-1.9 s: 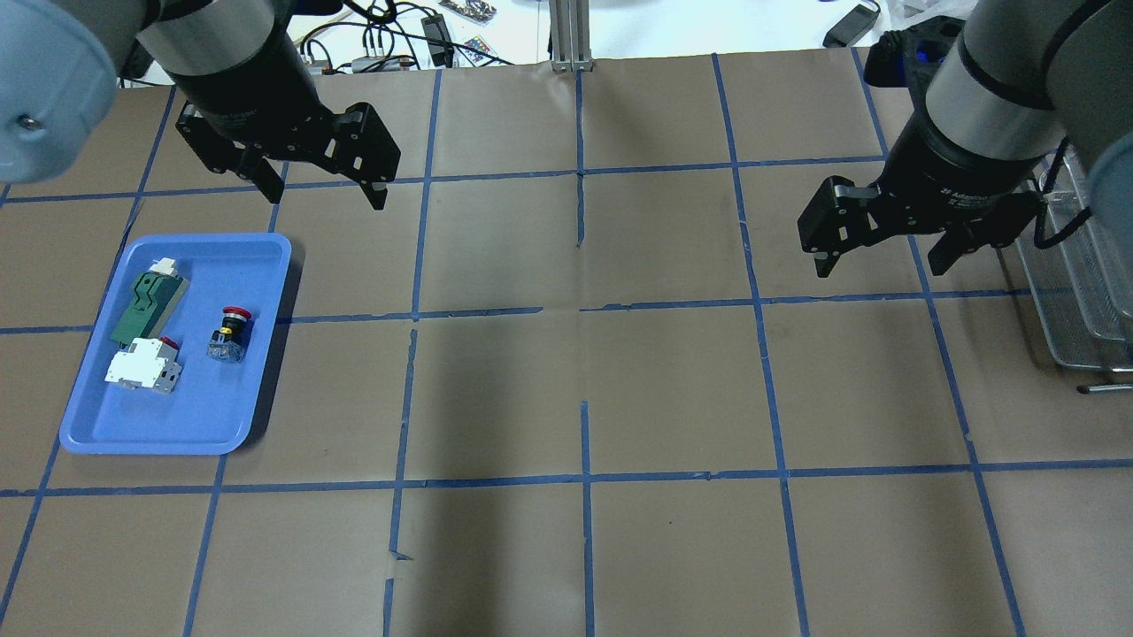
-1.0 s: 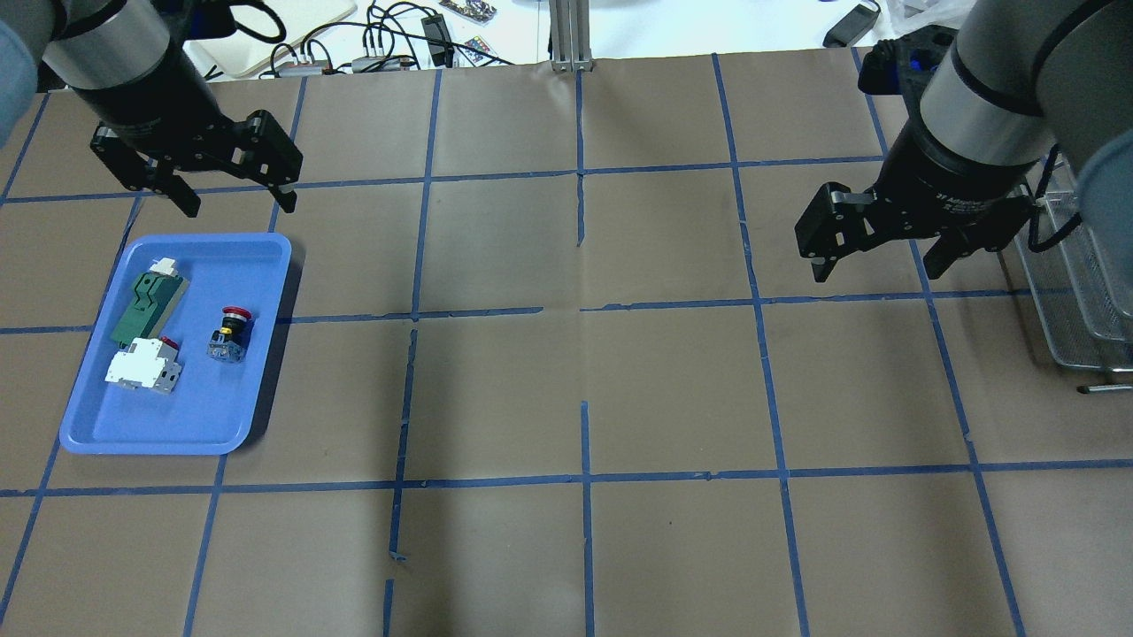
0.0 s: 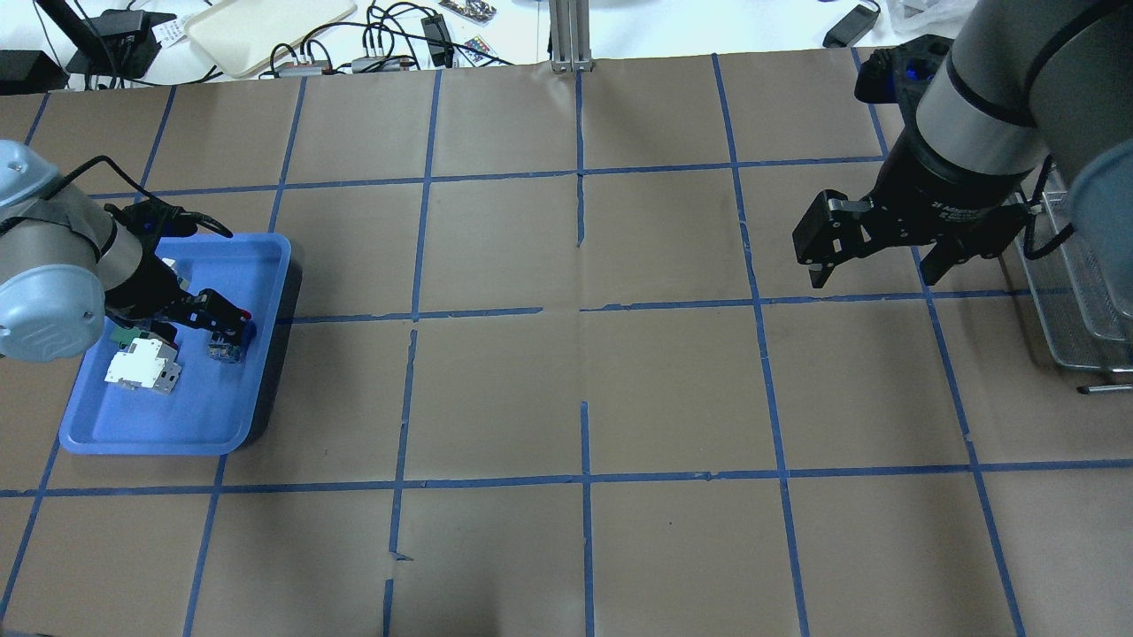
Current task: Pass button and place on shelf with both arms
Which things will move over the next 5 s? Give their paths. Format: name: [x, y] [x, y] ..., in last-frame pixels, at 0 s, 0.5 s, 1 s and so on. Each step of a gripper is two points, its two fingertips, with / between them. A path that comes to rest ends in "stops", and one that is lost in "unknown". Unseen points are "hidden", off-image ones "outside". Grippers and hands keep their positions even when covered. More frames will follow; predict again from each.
red push button: [230, 333] [230, 333] [230, 333] [246, 314] [266, 291] [408, 269] [537, 255] [627, 239] [690, 233] [707, 231] [711, 227]
robot's left gripper: [178, 337]/[239, 338] [191, 360]/[248, 361] [198, 358]/[249, 359] [217, 358]/[237, 359] [244, 315]/[261, 324] [381, 272]/[389, 291] [521, 257]/[524, 281] [613, 236]/[614, 263] [668, 235]/[668, 265] [682, 231]/[682, 262] [683, 230]/[683, 260]
robot's right gripper: [820, 277]/[926, 273] [819, 277]/[925, 274] [818, 283]/[922, 280] [821, 287]/[924, 284] [821, 263]/[922, 250] [816, 260]/[909, 231] [829, 246]/[904, 199] [808, 244]/[857, 182] [773, 251]/[804, 182] [759, 249]/[781, 175] [745, 239]/[765, 162]

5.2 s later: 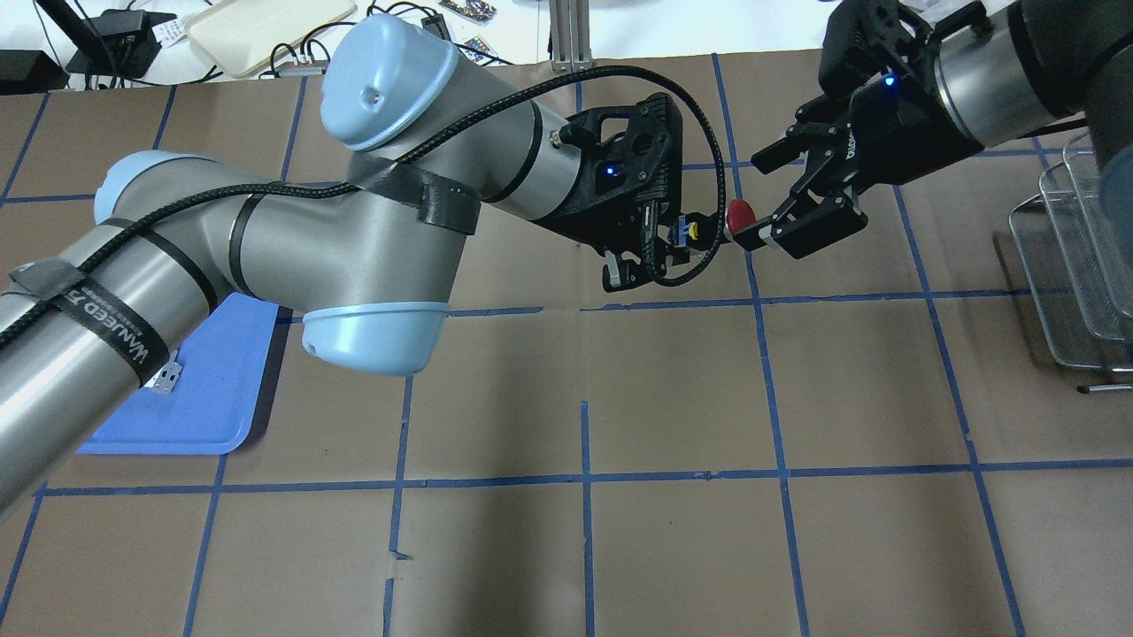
red push button: [712, 225] [712, 223] [711, 223] [708, 218] [708, 216] [709, 215] [710, 214] [787, 204] [903, 189] [1106, 175] hidden
robot's left gripper: [684, 227]/[684, 258] [684, 226]/[684, 257] [684, 225]/[684, 256] [680, 220]/[680, 251] [681, 219]/[681, 250] [681, 218]/[681, 250] [676, 205]/[677, 254] [640, 165]/[645, 254] [508, 193]/[521, 274] [396, 224]/[418, 294] [325, 221]/[369, 281]
robot's right gripper: [737, 239]/[758, 163] [721, 241]/[741, 167] [702, 251]/[721, 177] [700, 256]/[718, 185] [698, 252]/[713, 192] [697, 238]/[705, 208] [698, 238]/[706, 208] [733, 235]/[740, 207] [893, 200]/[905, 173] [1127, 174]/outside outside

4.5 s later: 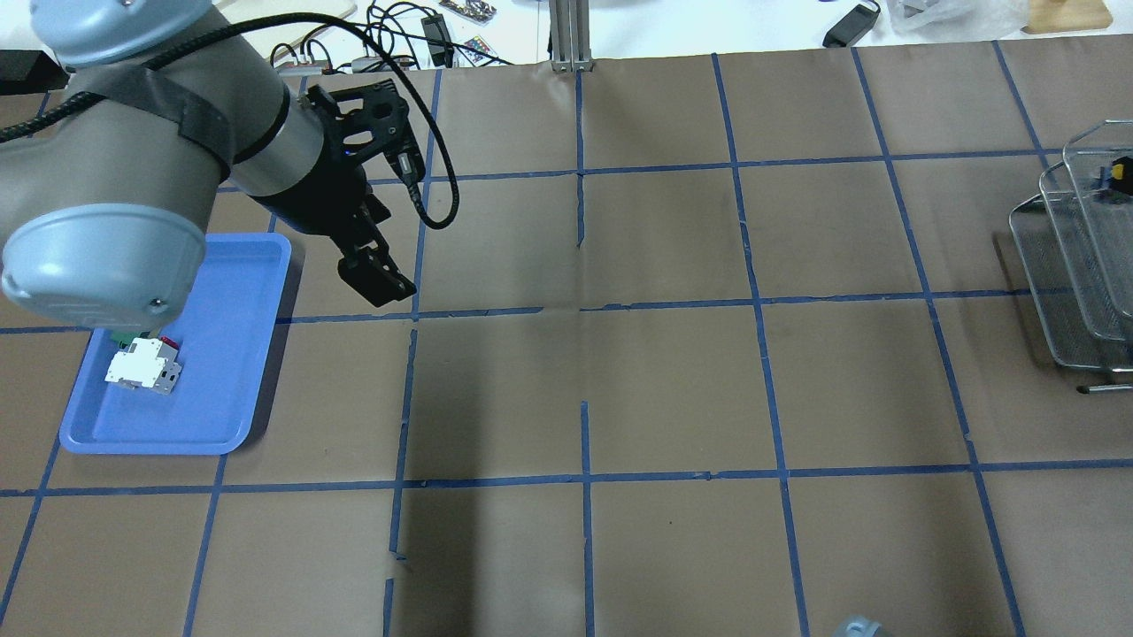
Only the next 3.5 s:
robot's left gripper: [388, 224]/[412, 293] [321, 220]/[367, 278] [268, 200]/[349, 224] [256, 190]/[347, 185] [261, 226]/[354, 216] [255, 243]/[350, 235] stops
robot's right gripper: outside outside outside outside outside outside [1054, 167]/outside [809, 246]/[917, 249]

